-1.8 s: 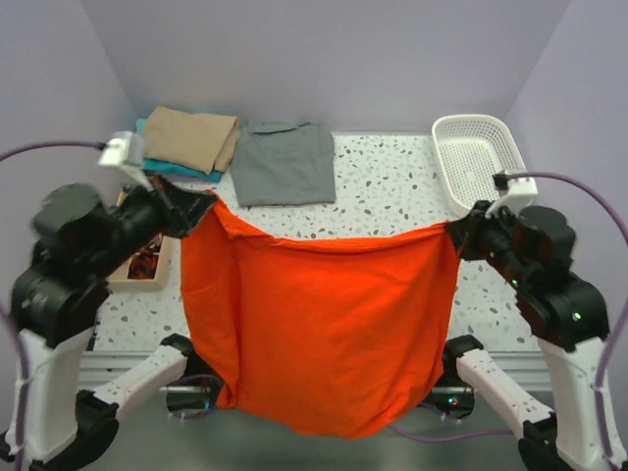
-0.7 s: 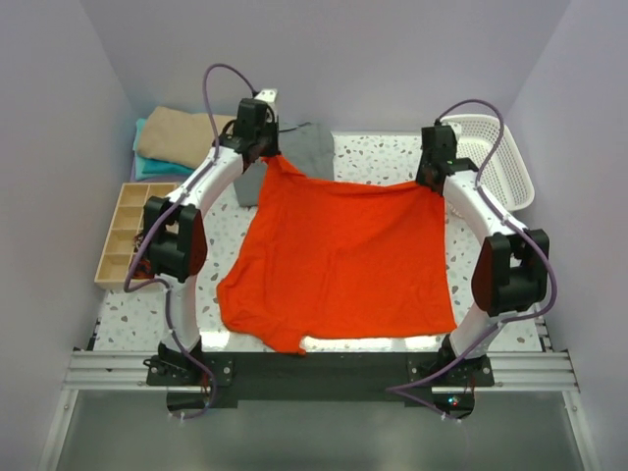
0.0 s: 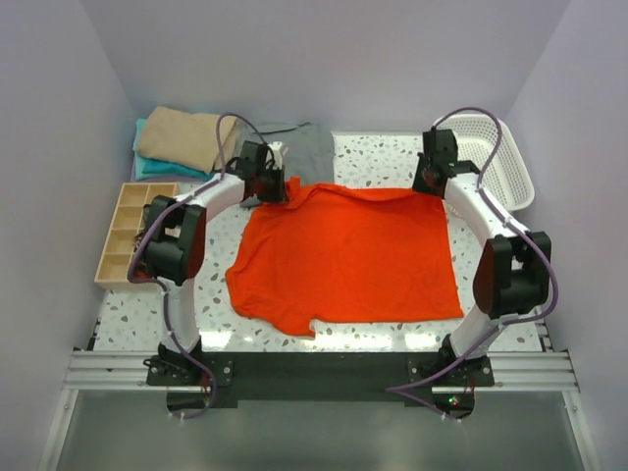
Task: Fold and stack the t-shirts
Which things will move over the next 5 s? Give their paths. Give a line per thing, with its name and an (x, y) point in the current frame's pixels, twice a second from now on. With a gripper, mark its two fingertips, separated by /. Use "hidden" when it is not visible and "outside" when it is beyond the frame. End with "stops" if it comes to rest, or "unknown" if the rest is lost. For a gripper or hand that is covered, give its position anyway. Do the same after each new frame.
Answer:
orange t-shirt: (343, 258) (343, 266) (342, 269) (342, 269) (342, 269) (341, 269) (337, 269) stops
robot's left gripper: (288, 200)/(288, 200) (270, 205)/(270, 205) (266, 242)/(267, 242) (245, 204)/(269, 202) (247, 217)/(268, 214) (250, 215)/(261, 213) (257, 220)/(257, 220) (229, 225)/(237, 223) (225, 225)/(245, 219) (266, 212)/(286, 211) (273, 216)/(284, 215)
robot's right gripper: (423, 188)/(423, 188) (435, 216)/(435, 216) (428, 224)/(441, 226) (394, 208)/(407, 210) (358, 219)/(368, 221) (357, 227)/(366, 229) stops

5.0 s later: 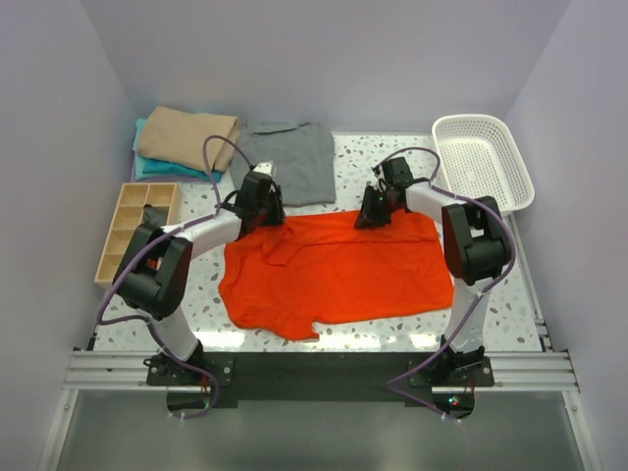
robot's left gripper: (273, 216)/(284, 216) (271, 221)/(278, 221) (258, 216)/(258, 216) (238, 243)/(239, 243) (210, 244)/(231, 238) (259, 216)/(280, 215) (250, 223)/(267, 223) (257, 226)/(257, 226) (220, 229)/(220, 229) (211, 232)/(234, 225) (208, 220)/(234, 212)

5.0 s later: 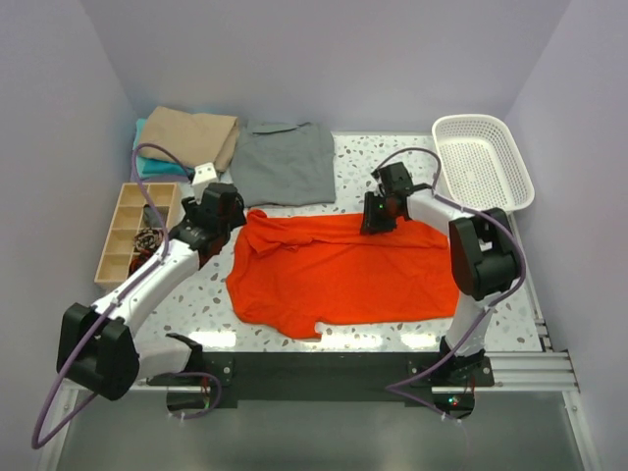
orange t-shirt: (341, 271) (341, 271) (341, 271) (341, 271) (341, 271) (341, 271) (341, 271) (340, 270) (339, 262) (338, 253) (338, 251)
robot's left gripper: (208, 220)/(234, 212) (235, 251)/(259, 247) (242, 246)/(265, 242) (243, 248)/(267, 244) (243, 249)/(267, 246) (244, 246)/(267, 242) (240, 242)/(264, 238) (248, 223)/(272, 221) (262, 236)/(285, 236) (257, 216)/(279, 214) (240, 190)/(269, 186)
robot's right gripper: (360, 231)/(368, 232) (311, 251)/(319, 251) (292, 254)/(300, 253) (287, 245)/(296, 244) (294, 246)/(294, 246) (300, 242)/(300, 242) (307, 260)/(313, 257) (329, 245)/(342, 241) (366, 229)/(379, 228) (366, 212)/(378, 212) (361, 213)/(376, 212)

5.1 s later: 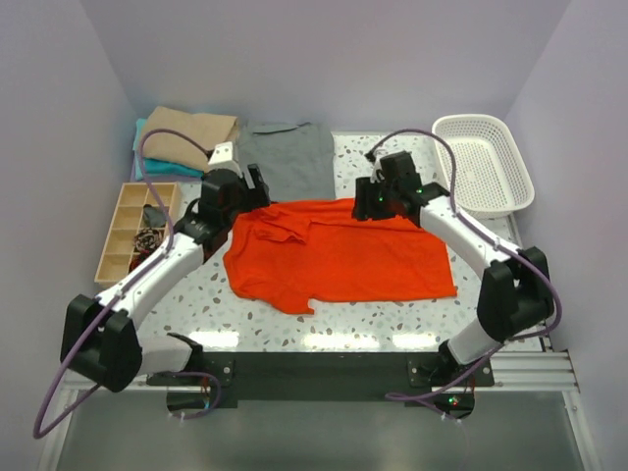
orange t-shirt: (338, 251) (338, 251) (338, 251) (338, 251) (338, 249) (340, 244) stops
robot's left gripper: (237, 193)/(266, 188) (230, 260)/(255, 254) (226, 271)/(250, 264) (225, 275)/(250, 268) (225, 269)/(250, 263) (224, 263)/(251, 257) (253, 256)/(275, 257) (285, 257)/(305, 261) (291, 254)/(307, 255) (290, 258)/(301, 258) (289, 255)/(289, 255)
robot's right gripper: (353, 216)/(367, 215) (324, 298)/(337, 293) (305, 317)/(316, 312) (299, 312)/(306, 309) (293, 297)/(293, 297) (294, 243)/(294, 243) (299, 223)/(299, 223) (299, 223)/(299, 223) (299, 223)/(299, 223) (300, 224)/(300, 224) (308, 238)/(308, 238)

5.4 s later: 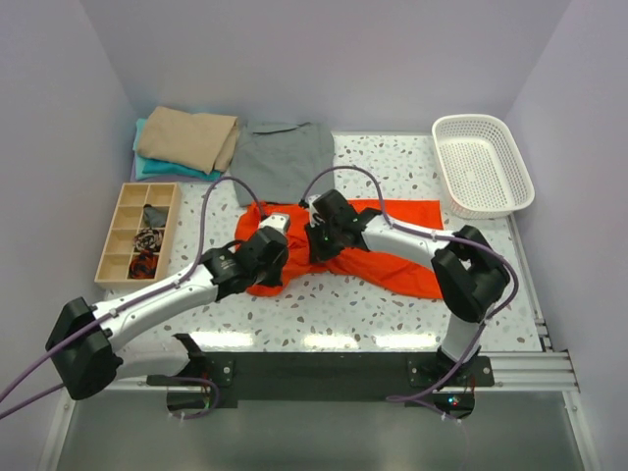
orange t-shirt: (341, 243) (340, 249) (340, 270) (338, 271) (337, 269) stops
robot's left gripper: (279, 273)/(279, 273) (264, 300)/(264, 300) (250, 302)/(251, 302) (254, 300)/(256, 301) (259, 276)/(261, 276) (256, 247)/(257, 247) (257, 246)/(265, 249) (278, 291)/(285, 293) (264, 300)/(272, 302) (243, 274)/(250, 276) (232, 248)/(240, 250)
robot's right gripper: (311, 261)/(311, 261) (311, 298)/(311, 297) (302, 336)/(302, 336) (308, 312)/(309, 311) (312, 288)/(314, 287) (313, 296)/(314, 296) (312, 265)/(320, 261) (361, 249)/(374, 246) (385, 284)/(396, 285) (387, 297)/(398, 299) (382, 292)/(394, 293)

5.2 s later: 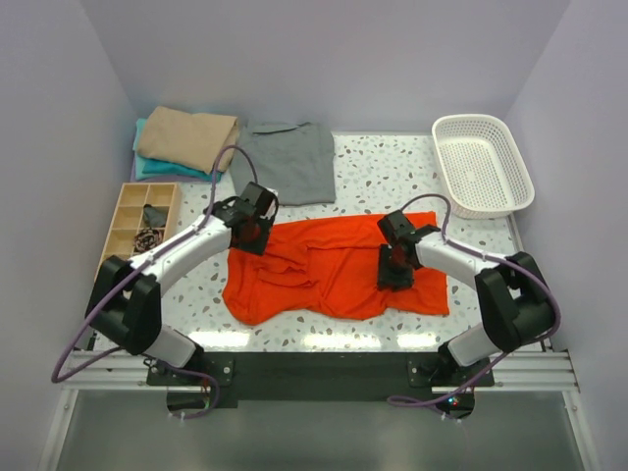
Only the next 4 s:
orange t-shirt: (334, 267) (335, 264) (336, 261) (335, 259) (335, 259) (335, 259) (334, 257) (332, 254) (330, 251)
robot's left gripper: (247, 247)/(258, 251) (264, 266)/(273, 268) (261, 246)/(269, 248) (256, 232)/(267, 235) (265, 235)/(282, 240) (263, 234)/(290, 242) (259, 235)/(285, 244) (251, 237)/(278, 246) (250, 251)/(276, 260)
robot's right gripper: (380, 288)/(392, 289) (390, 269)/(404, 270) (400, 294)/(414, 296) (414, 300)/(428, 305) (413, 317)/(427, 325) (416, 312)/(416, 312) (417, 299)/(417, 299) (421, 279)/(421, 279) (415, 260)/(416, 260)

